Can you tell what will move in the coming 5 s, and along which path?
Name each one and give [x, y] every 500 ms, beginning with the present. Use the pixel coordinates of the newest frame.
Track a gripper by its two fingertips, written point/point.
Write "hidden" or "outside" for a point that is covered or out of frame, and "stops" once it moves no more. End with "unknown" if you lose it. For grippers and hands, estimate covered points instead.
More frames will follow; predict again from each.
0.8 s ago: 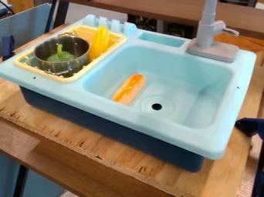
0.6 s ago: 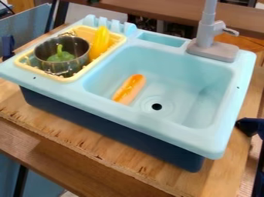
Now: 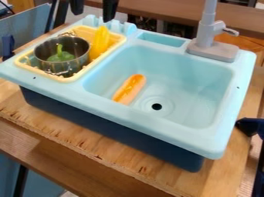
yellow toy banana: [99, 44] [99, 44] [99, 44] [99, 43] [98, 43] [102, 31] [115, 14] [133, 56] [141, 80] [136, 92] [138, 96]
black robot gripper: [78, 14]/[107, 21] [82, 27]/[110, 33] [83, 31]/[111, 34] [86, 35]/[111, 36] [91, 37]/[110, 37] [98, 20]/[114, 21] [111, 0]/[128, 0] [126, 44]/[144, 41] [135, 68]/[153, 65] [134, 82]/[151, 83] [127, 73]/[148, 76]

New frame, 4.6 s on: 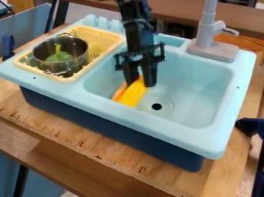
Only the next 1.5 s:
yellow toy banana: [134, 93] [139, 97] [143, 101] [148, 104]
toy hot dog: [127, 89] [125, 89] [123, 88] [120, 88]
black robot gripper: [132, 84]/[150, 86] [126, 70]/[148, 74] [119, 57]/[146, 61] [113, 43]/[145, 49]

